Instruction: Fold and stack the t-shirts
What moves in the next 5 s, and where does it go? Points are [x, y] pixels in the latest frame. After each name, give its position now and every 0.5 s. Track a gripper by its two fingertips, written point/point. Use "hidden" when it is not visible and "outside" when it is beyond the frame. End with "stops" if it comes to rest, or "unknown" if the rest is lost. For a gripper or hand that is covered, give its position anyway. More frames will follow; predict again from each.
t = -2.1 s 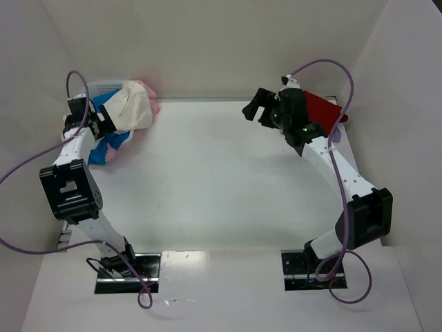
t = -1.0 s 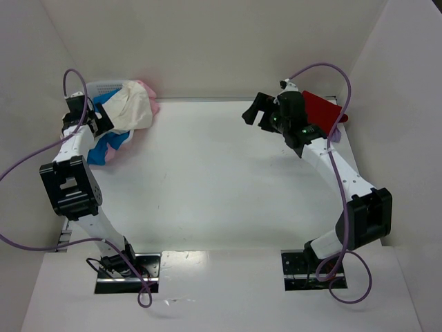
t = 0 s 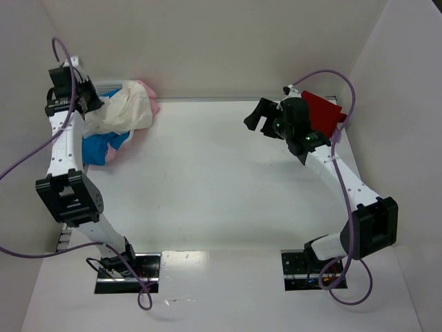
cream t-shirt: [122, 111] [163, 129] [200, 170] [209, 166] [217, 154] [217, 154] [217, 154] [229, 133] [233, 129] [233, 134] [243, 168]
robot's left gripper: [101, 101]/[101, 101] [166, 89]/[166, 89] [211, 141]/[211, 141] [232, 123]/[232, 123] [236, 105]/[236, 105] [236, 106]/[236, 106] [234, 107]/[234, 107] [208, 95]/[208, 95] [187, 78]/[187, 78] [169, 58]/[169, 58] [236, 98]/[248, 104]
robot's right gripper: [245, 120]/[265, 127] [267, 108]/[287, 115] [271, 114]/[291, 121] [266, 131]/[286, 136] [234, 149]/[252, 151] [244, 140]/[263, 145] [244, 145]/[247, 146] [274, 101]/[274, 101] [280, 100]/[280, 100] [279, 97]/[279, 97] [298, 146]/[298, 146]

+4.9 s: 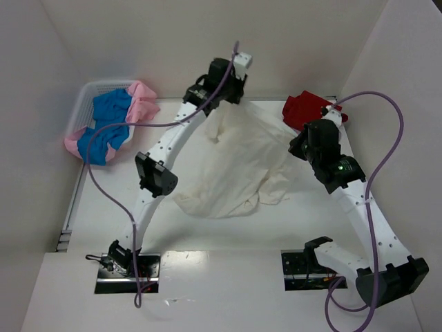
cream t-shirt: [239, 164] [262, 185] [267, 188] [267, 188] [267, 188] [267, 188] [266, 186] [264, 177] [263, 174] [264, 175] [256, 168]
robot's left gripper: [237, 90]/[242, 93] [210, 85]/[232, 95] [184, 149]/[204, 158] [192, 165]/[210, 173] [193, 167]/[211, 176] [193, 169]/[211, 177] [193, 169]/[211, 178] [193, 169]/[212, 175] [196, 176]/[214, 180] [209, 189]/[216, 192] [189, 148]/[189, 148]
robot's right gripper: [293, 142]/[293, 142] [290, 140]/[310, 150] [281, 136]/[304, 144] [281, 136]/[301, 143] [293, 132]/[309, 139] [294, 137]/[299, 140] [296, 137]/[296, 137] [269, 102]/[269, 102] [306, 75]/[306, 75] [307, 91]/[307, 91] [313, 89]/[313, 89]

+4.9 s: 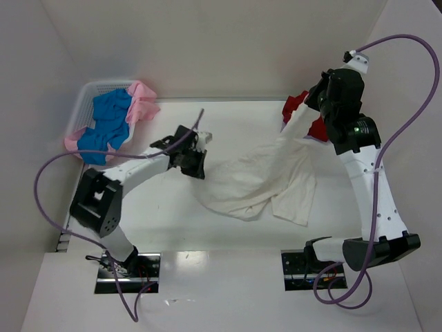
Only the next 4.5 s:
cream t-shirt: [264, 174] [224, 145] [215, 153] [228, 169] [227, 171] [227, 171] [227, 171] [227, 171] [227, 171] [221, 162]
robot's left gripper: [203, 175]/[203, 175] [129, 98]/[129, 98] [148, 147]/[155, 147] [156, 158]/[175, 159] [181, 165]/[199, 168] [189, 161]/[205, 162] [195, 161]/[208, 162] [200, 164]/[207, 164] [203, 166]/[203, 166] [173, 94]/[173, 94]
robot's right gripper: [312, 90]/[312, 90] [313, 89]/[313, 89] [315, 90]/[315, 90] [314, 96]/[314, 96] [309, 106]/[309, 106] [309, 109]/[309, 109] [311, 108]/[311, 108] [311, 108]/[311, 108] [311, 109]/[311, 109] [311, 94]/[311, 94]

